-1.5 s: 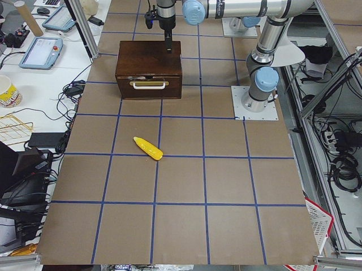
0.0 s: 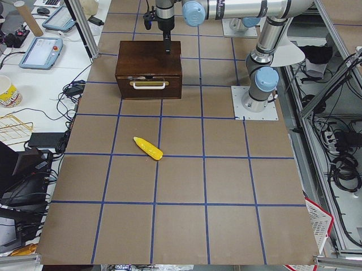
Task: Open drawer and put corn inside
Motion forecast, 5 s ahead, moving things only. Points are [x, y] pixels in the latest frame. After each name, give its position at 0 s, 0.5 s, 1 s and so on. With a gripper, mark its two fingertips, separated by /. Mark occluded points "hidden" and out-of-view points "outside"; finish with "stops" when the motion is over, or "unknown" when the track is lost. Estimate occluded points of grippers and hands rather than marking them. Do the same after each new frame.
robot's left gripper: [168, 55]/[168, 43] [164, 62]/[162, 50] [159, 72]/[158, 58] [154, 86]/[154, 70] [149, 93]/[150, 78] [146, 98]/[147, 82] [148, 100]/[148, 85] [150, 100]/[150, 85] stops

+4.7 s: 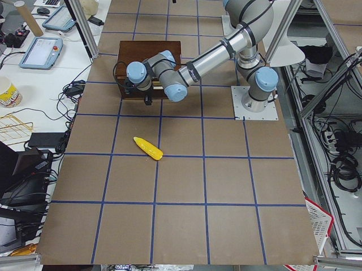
wooden drawer with white handle: [149, 76] [149, 76] [149, 76] [149, 76] [149, 78] [149, 80] [149, 82] [149, 83] [149, 86] [149, 90] [149, 92]
robot's left gripper: [151, 101]/[151, 86] [152, 103]/[151, 87] [152, 103]/[152, 88] [152, 105]/[152, 90] [151, 106]/[152, 91] [151, 109]/[151, 93] [151, 113]/[152, 98] [149, 114]/[150, 99] [149, 117]/[150, 102] [149, 121]/[151, 105] [148, 124]/[151, 108]

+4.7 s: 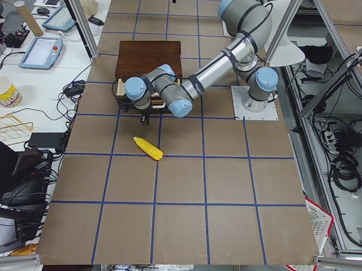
yellow corn cob: [148, 148] [148, 148] [148, 148] [148, 148] [148, 148] [148, 148] [148, 148] [148, 148] [146, 146] [142, 142] [139, 138]
robot's left gripper: [148, 123]/[150, 107] [148, 124]/[151, 109] [147, 124]/[150, 108] [143, 126]/[147, 110] [144, 140]/[152, 125] [143, 151]/[155, 138] [146, 155]/[158, 143] [147, 157]/[159, 145] [150, 156]/[159, 147] [150, 153]/[155, 149] [144, 145]/[148, 139]

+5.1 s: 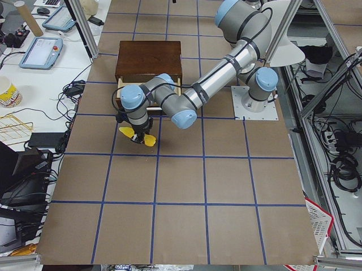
yellow corn cob: [138, 137] [137, 115] [135, 94] [140, 88] [145, 87] [145, 88] [144, 90] [146, 91] stops
robot's left gripper: [143, 141]/[147, 136] [144, 120]/[146, 115] [144, 96]/[145, 91] [148, 86]/[148, 82] [154, 88]/[154, 84] [154, 92]/[155, 88] [152, 92]/[152, 88] [152, 95]/[152, 86] [151, 95]/[152, 80] [149, 87]/[150, 72] [150, 70]/[152, 56]

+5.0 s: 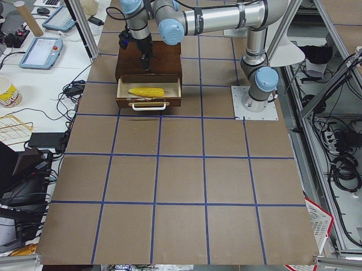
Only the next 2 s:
robot's left gripper: [150, 71]/[152, 57] [154, 54]/[156, 42] [164, 51]/[166, 39] [171, 50]/[172, 38] [173, 49]/[174, 38]

